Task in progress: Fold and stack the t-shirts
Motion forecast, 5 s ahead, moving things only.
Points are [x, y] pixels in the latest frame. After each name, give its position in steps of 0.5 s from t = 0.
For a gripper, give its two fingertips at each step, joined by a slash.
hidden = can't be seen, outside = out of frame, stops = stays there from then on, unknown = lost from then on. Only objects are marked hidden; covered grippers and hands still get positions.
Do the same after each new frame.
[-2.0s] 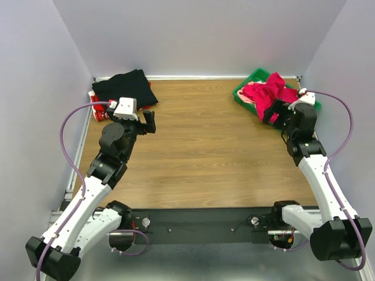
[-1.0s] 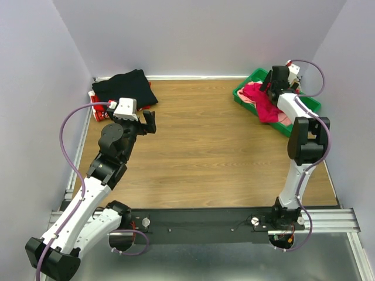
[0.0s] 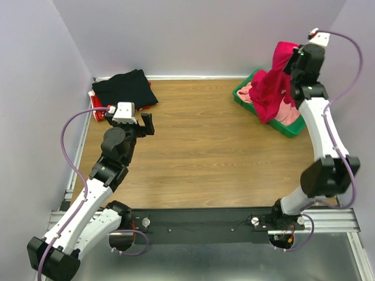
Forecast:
crimson t-shirt: [274, 84] [251, 85] [228, 87] [194, 160] [193, 159] [193, 159] [193, 159] [195, 155] [215, 146] [224, 147] [226, 145]
robot's left gripper: [128, 113]/[149, 113] [128, 113]/[149, 113] [128, 113]/[149, 113] [128, 113]/[149, 113] [130, 114]/[151, 114] [131, 115]/[152, 115] [132, 115]/[153, 116] [132, 115]/[153, 116] [132, 115]/[153, 116] [146, 120]/[163, 122] [185, 160]/[199, 164]
robot's right gripper: [292, 60]/[292, 60] [292, 44]/[292, 44] [248, 42]/[248, 42] [222, 103]/[236, 106] [200, 156]/[216, 155] [193, 185]/[209, 180] [194, 187]/[202, 185] [208, 149]/[208, 149] [251, 116]/[251, 116] [256, 101]/[256, 101] [256, 103]/[256, 103]

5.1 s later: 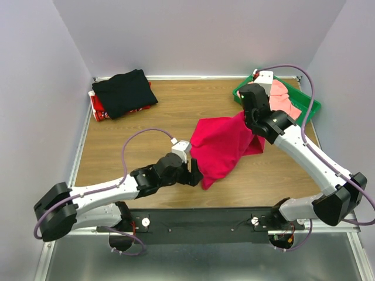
crimson t-shirt: [226, 145] [226, 145] [229, 141] [235, 137] [243, 138] [216, 141] stops
robot's left gripper: [190, 171]/[203, 176] [202, 178]/[214, 182] [206, 175]/[206, 175] [170, 136]/[170, 136] [148, 132]/[148, 132] [141, 126]/[157, 124] [131, 131]/[146, 127] [130, 145]/[141, 139] [131, 152]/[140, 147] [131, 149]/[136, 147] [136, 145]/[136, 145]
robot's right gripper: [256, 104]/[256, 104] [255, 107]/[255, 107] [257, 106]/[257, 106] [281, 100]/[281, 100] [292, 92]/[292, 92] [236, 108]/[256, 109] [232, 131]/[251, 131] [231, 130]/[249, 131] [232, 132]/[250, 133] [231, 133]/[250, 133] [232, 139]/[250, 139]

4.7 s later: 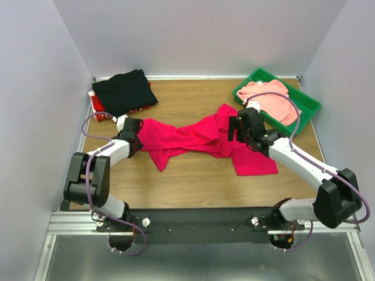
crimson t-shirt: [216, 141] [215, 141] [214, 140] [214, 140] [214, 140] [214, 140] [209, 137] [210, 127] [218, 119] [207, 119] [197, 118]
robot's left gripper: [132, 148]/[135, 147] [136, 143]/[136, 143] [134, 130]/[134, 130] [134, 131]/[134, 131] [134, 131]/[134, 131] [134, 132]/[134, 132] [131, 119]/[131, 119] [103, 77]/[103, 77] [103, 58]/[103, 58] [120, 52]/[120, 52] [47, 74]/[47, 74]
robot's right gripper: [231, 133]/[250, 134] [232, 141]/[249, 142] [239, 147]/[247, 148] [240, 143]/[246, 144] [242, 143]/[247, 143] [243, 143]/[243, 143] [252, 109]/[252, 109] [306, 63]/[306, 63] [314, 29]/[314, 29] [287, 19]/[287, 19] outside

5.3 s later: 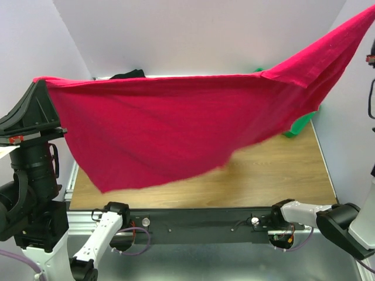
crimson t-shirt: [190, 118] [194, 147] [169, 158] [166, 157] [167, 157] [177, 152] [184, 149] [185, 149] [191, 145] [200, 140] [200, 140]
robot's left gripper: [38, 77]/[38, 77] [119, 87]/[119, 87] [119, 97]/[134, 92] [124, 115]/[139, 110] [124, 112]/[139, 107] [125, 119]/[140, 114] [134, 142]/[148, 136] [138, 145]/[152, 140] [145, 136]/[159, 133] [155, 131]/[169, 129] [138, 146]/[151, 138]
robot's right gripper: outside [246, 31]/[246, 31] [221, 78]/[240, 77] [198, 124]/[214, 121] [200, 133]/[216, 132] [215, 119]/[231, 120] [218, 118]/[234, 119] [219, 127]/[235, 129] [226, 122]/[242, 125] [232, 117]/[248, 120] [235, 110]/[251, 113]

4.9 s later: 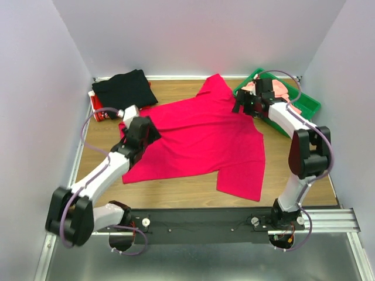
robot's left gripper: [142, 137]/[156, 131] [128, 169]/[135, 157] [126, 174]/[131, 163] [127, 175]/[131, 167] [128, 175]/[132, 168] [129, 176]/[132, 171] [131, 171]/[135, 167] [137, 159]/[141, 155] [133, 162]/[137, 157] [130, 170]/[134, 165] [129, 168]/[133, 162]
robot's right gripper: [234, 111]/[250, 114] [238, 115]/[254, 119] [239, 116]/[254, 120] [241, 119]/[256, 124] [243, 119]/[258, 124] [243, 119]/[258, 124] [242, 120]/[256, 126] [241, 120]/[255, 125] [240, 120]/[254, 125] [238, 120]/[251, 124] [226, 129]/[239, 133]

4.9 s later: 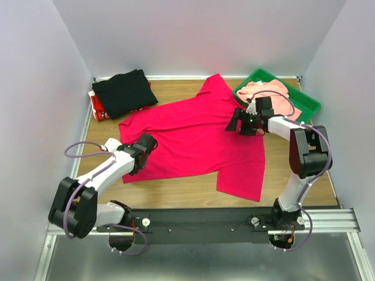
crimson t-shirt: [200, 140] [200, 140] [202, 134] [202, 131] stops
robot's left gripper: [128, 169]/[132, 163] [134, 159]/[139, 154] [142, 142]/[146, 139] [145, 129]/[148, 127] [137, 153]/[141, 150] [133, 169]/[136, 164] [134, 171]/[136, 167] [133, 173]/[135, 170] [135, 165]/[135, 165] [133, 152]/[133, 152] [129, 148]/[129, 148]
robot's right gripper: [227, 129]/[239, 132] [225, 130]/[240, 133] [226, 121]/[241, 125] [227, 117]/[242, 122] [234, 122]/[250, 126] [236, 144]/[252, 149] [237, 148]/[252, 153] [237, 151]/[253, 156] [243, 158]/[259, 165] [252, 166]/[267, 175] [256, 178]/[266, 184]

